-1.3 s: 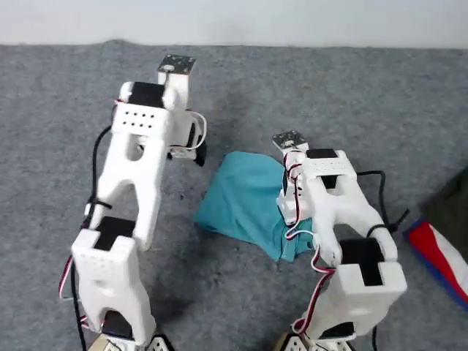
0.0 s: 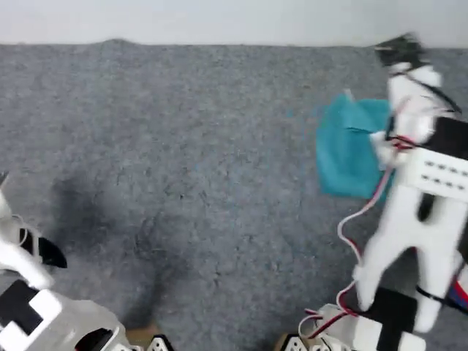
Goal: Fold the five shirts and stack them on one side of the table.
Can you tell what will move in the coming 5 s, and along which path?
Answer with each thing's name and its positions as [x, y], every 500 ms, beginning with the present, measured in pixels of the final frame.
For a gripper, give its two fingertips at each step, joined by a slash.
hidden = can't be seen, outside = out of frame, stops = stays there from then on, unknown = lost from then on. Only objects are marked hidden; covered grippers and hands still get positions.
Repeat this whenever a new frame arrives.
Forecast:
folded teal shirt: [368, 149] [460, 178] [463, 203] [462, 199] stops
left gripper: [66, 266]/[57, 268] [60, 276]/[52, 277] [65, 289]/[56, 289] [71, 272]/[62, 273] [70, 205]/[60, 208] [105, 266]/[95, 268] [110, 262]/[101, 262] stops
right gripper: [383, 146]/[390, 145] outside outside outside [348, 162]/[357, 161] [301, 253]/[310, 251] [298, 269]/[306, 267] [294, 271]/[302, 268] stops

